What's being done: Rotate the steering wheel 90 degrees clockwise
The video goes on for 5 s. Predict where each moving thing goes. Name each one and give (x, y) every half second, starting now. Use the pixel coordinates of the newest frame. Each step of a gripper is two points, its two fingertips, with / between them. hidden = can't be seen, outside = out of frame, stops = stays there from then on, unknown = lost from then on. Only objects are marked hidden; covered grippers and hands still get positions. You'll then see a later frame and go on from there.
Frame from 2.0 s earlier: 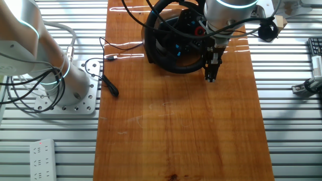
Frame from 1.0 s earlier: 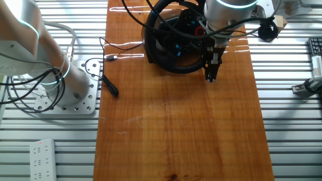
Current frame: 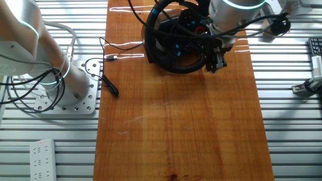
gripper: (204, 59)/(208, 70) (206, 63)/(206, 64) (206, 64)/(206, 64) (206, 64)/(206, 64) (206, 64)/(206, 64) (206, 64)/(206, 64) (208, 62)/(208, 62) stops

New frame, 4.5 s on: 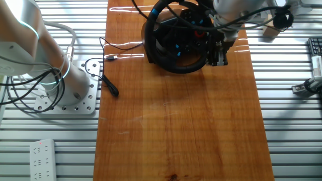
gripper: (209, 62)/(209, 62) (209, 63)/(209, 63) (210, 62)/(210, 62) (211, 62)/(211, 62) (199, 66)/(199, 66) (181, 47)/(181, 47) (170, 32)/(170, 32) (169, 28)/(169, 28) stops

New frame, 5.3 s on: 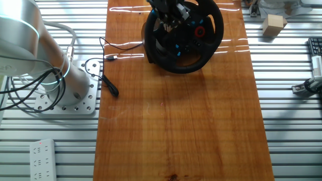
gripper: (169, 27)/(169, 27) (167, 24)/(167, 24) (162, 15)/(162, 15) (162, 3)/(162, 3) (157, 1)/(157, 1) (151, 1)/(151, 1) (149, 2)/(149, 2) (151, 1)/(151, 1) (149, 1)/(153, 4) outside/(160, 5) outside/(160, 5)

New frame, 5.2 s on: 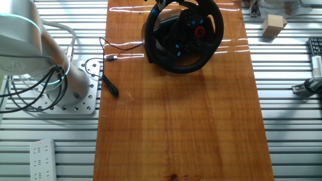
gripper: outside/(161, 7) (148, 1)/(161, 9) (151, 3)/(159, 8) (148, 2)/(160, 9) (145, 4)/(157, 10) (147, 6)/(155, 10) (148, 6)/(155, 9) (149, 6)/(156, 10) (149, 7)/(157, 11) stops

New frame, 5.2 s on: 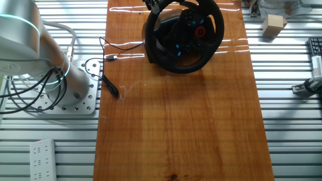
gripper: (151, 8)/(155, 10) (152, 8)/(156, 10) (150, 7)/(159, 12) (152, 9)/(159, 13) (152, 9)/(159, 13) (154, 10)/(159, 13) (154, 9)/(159, 12) (156, 8)/(161, 11) (158, 6)/(163, 9) (160, 5)/(166, 8) (164, 3)/(169, 6)

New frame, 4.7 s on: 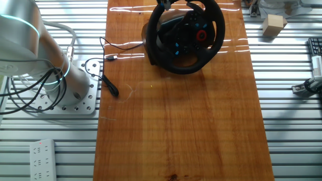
gripper: (162, 4)/(167, 7) (165, 2)/(170, 5) (169, 0)/(174, 4) outside/(178, 2) outside/(181, 2) outside/(187, 0) outside/(190, 1) outside/(192, 1) outside outside outside

